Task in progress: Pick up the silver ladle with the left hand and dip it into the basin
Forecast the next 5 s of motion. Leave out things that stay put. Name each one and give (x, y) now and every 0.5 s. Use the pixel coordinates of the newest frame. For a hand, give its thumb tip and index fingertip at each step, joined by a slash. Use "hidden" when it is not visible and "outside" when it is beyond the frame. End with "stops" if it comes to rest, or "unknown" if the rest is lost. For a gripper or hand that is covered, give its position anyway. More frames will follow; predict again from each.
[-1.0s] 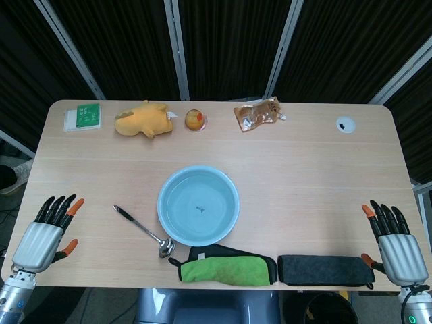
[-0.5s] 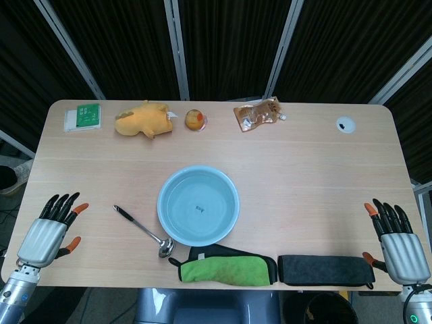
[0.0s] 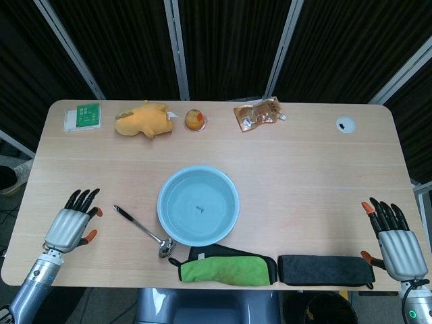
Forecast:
silver ladle with black handle: (145, 231) (145, 231) (145, 231) (145, 231) (145, 230) (145, 230) (140, 236) (137, 247) (147, 244) (158, 219) (174, 210)
left hand: (96, 231)/(101, 215) (121, 234)/(123, 226) (127, 232)/(130, 224) (133, 230)/(136, 222) (137, 229)/(140, 221) (137, 227)/(139, 224) (131, 234)/(132, 231) (127, 245)/(129, 241) (136, 241)/(137, 237) (146, 217)/(147, 213) (161, 208)/(163, 204)
right hand: (362, 252)/(362, 202) (367, 251)/(369, 200) (370, 251)/(374, 200) (372, 250)/(376, 198) (374, 248)/(379, 197) (375, 247)/(381, 195) (372, 248)/(376, 197) (370, 250)/(374, 199) (371, 252)/(375, 200) (373, 249)/(379, 198) (376, 248)/(383, 196)

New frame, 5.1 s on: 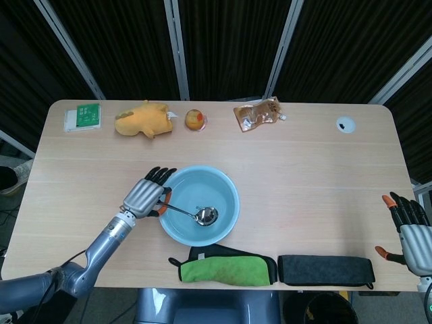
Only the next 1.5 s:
silver ladle with black handle: (178, 209) (182, 208) (171, 207) (160, 206)
left hand: (165, 207)/(166, 203) (169, 205)/(170, 202) (159, 204)/(160, 201) (149, 204)/(150, 200)

